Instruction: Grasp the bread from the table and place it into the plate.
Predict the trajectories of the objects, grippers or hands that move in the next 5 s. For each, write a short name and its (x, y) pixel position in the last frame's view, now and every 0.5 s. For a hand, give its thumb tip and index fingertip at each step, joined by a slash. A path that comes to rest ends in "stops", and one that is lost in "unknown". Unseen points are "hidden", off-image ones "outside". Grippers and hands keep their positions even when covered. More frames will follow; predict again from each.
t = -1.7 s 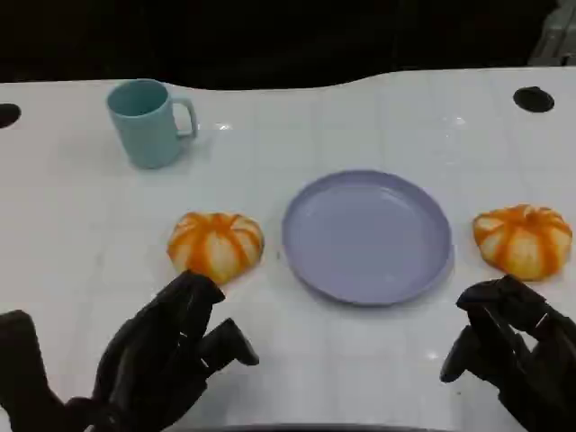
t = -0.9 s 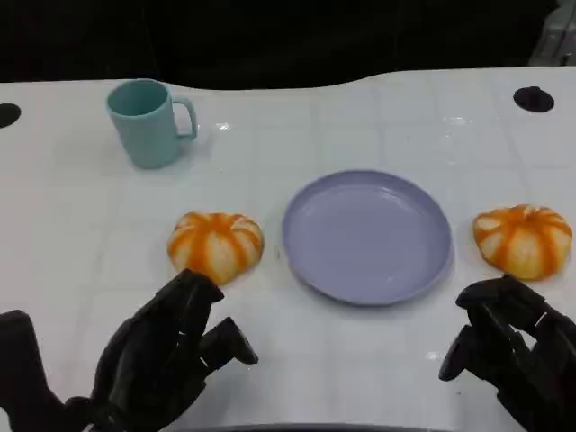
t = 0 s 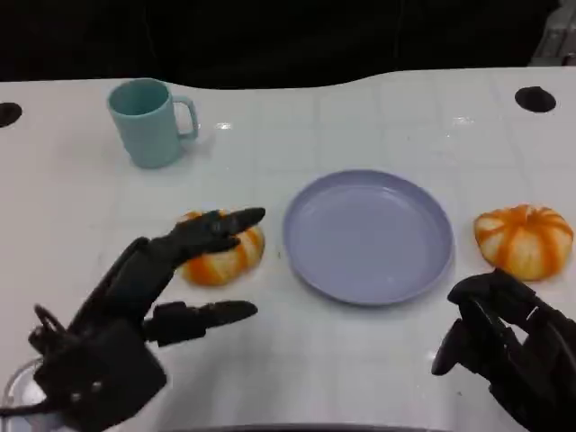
orange-striped bread roll: (216, 247) (216, 247) (216, 247) (216, 247) (216, 247) (216, 247) (218, 247) (221, 247) (222, 245) (224, 242) (221, 201)
left robot hand: (254, 309)/(262, 212) (247, 301)/(255, 208) (240, 293)/(248, 203) (230, 283)/(239, 196) (218, 273)/(235, 192) (208, 275)/(237, 201) (207, 281)/(241, 212) (210, 283)/(245, 216) (214, 280)/(244, 221) (217, 275)/(240, 227) (221, 241)/(237, 188)
right robot hand: (436, 371)/(451, 298) (435, 371)/(450, 298) (434, 371)/(450, 298) (434, 370)/(449, 298) (434, 371)/(450, 299) (436, 375)/(452, 303) (438, 380)/(454, 308) (440, 385)/(457, 312) (443, 387)/(460, 314) stops

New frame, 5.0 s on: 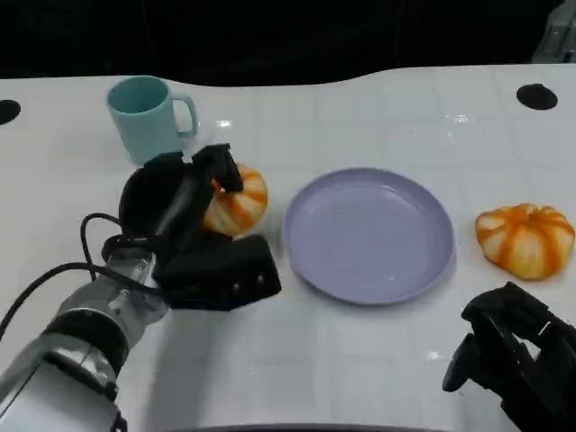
orange-striped bread roll: (221, 201) (278, 183) (334, 166) (354, 181) (364, 204) (360, 214) (346, 247) stops
left robot hand: (221, 241)/(237, 188) (273, 222)/(292, 170) (324, 204)/(348, 153) (340, 218)/(369, 165) (347, 241)/(381, 185) (343, 249)/(380, 188) (329, 272)/(373, 192) (339, 245)/(371, 163) (344, 208)/(358, 135) (335, 195)/(331, 131) (307, 244)/(289, 182)
right robot hand: (446, 388)/(464, 316) (443, 389)/(460, 317) (440, 390)/(456, 318) (437, 392)/(454, 320) (435, 394)/(452, 321) (435, 394)/(452, 321) (436, 394)/(453, 321) (436, 391)/(454, 319) (437, 388)/(454, 317) stops

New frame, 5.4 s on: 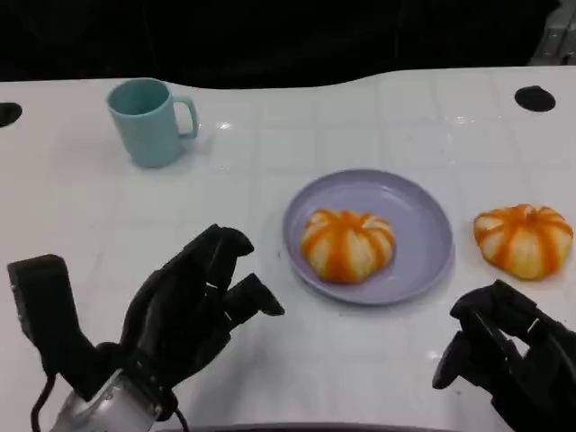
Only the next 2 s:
left robot hand: (281, 312)/(250, 248) (268, 351)/(237, 286) (263, 362)/(229, 299) (256, 363)/(223, 301) (253, 366)/(221, 303)

